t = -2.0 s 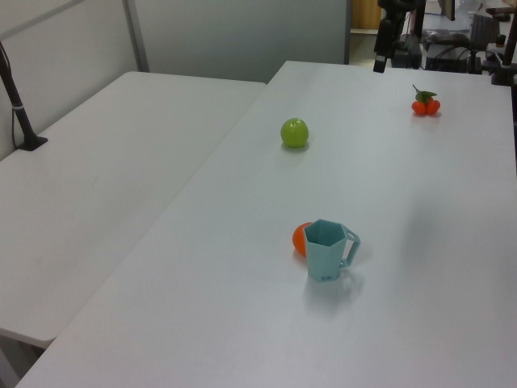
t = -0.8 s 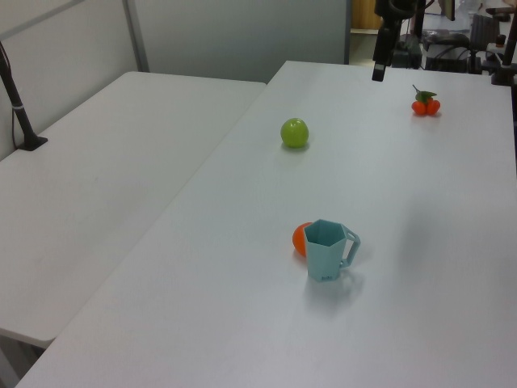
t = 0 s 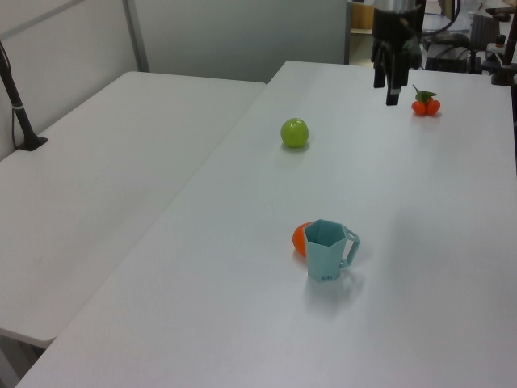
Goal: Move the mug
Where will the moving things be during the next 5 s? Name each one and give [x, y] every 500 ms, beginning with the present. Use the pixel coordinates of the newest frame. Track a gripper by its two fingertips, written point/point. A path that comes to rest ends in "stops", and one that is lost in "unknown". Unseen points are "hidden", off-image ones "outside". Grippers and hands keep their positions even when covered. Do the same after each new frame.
teal hexagonal mug: [328, 250] [328, 250] [328, 250] [328, 250] [328, 250] [328, 250] [328, 250] [328, 250] [322, 249] [318, 243] [317, 205]
gripper: [379, 88]/[390, 104] [384, 113]/[401, 130] [377, 157]/[391, 179] [366, 195]/[378, 219] [362, 213]/[374, 237] [355, 228]/[364, 253] [353, 240]/[358, 254] [350, 244]/[354, 256] [349, 247]/[351, 253] [346, 243]/[348, 250] [345, 209]/[346, 216]

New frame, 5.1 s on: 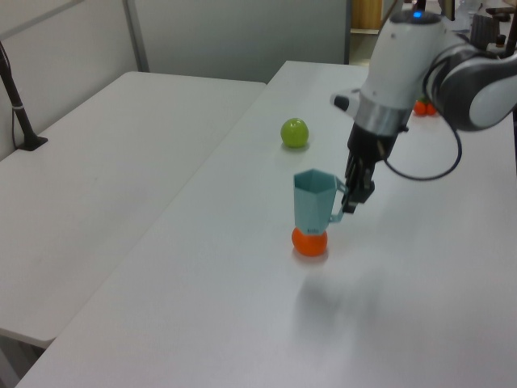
teal hexagonal mug: [317, 201] [326, 148] [339, 116] [360, 121] [371, 142] [372, 155] [375, 159] stops
gripper: [346, 203]/[347, 210] [356, 154]/[355, 160] [367, 118]/[366, 122] [387, 116]/[388, 120] [399, 141]/[399, 145] [397, 155]/[397, 159] [396, 158]/[396, 162] [398, 155]/[398, 167] [397, 137]/[394, 154] [398, 78]/[388, 92] [397, 60]/[386, 74]

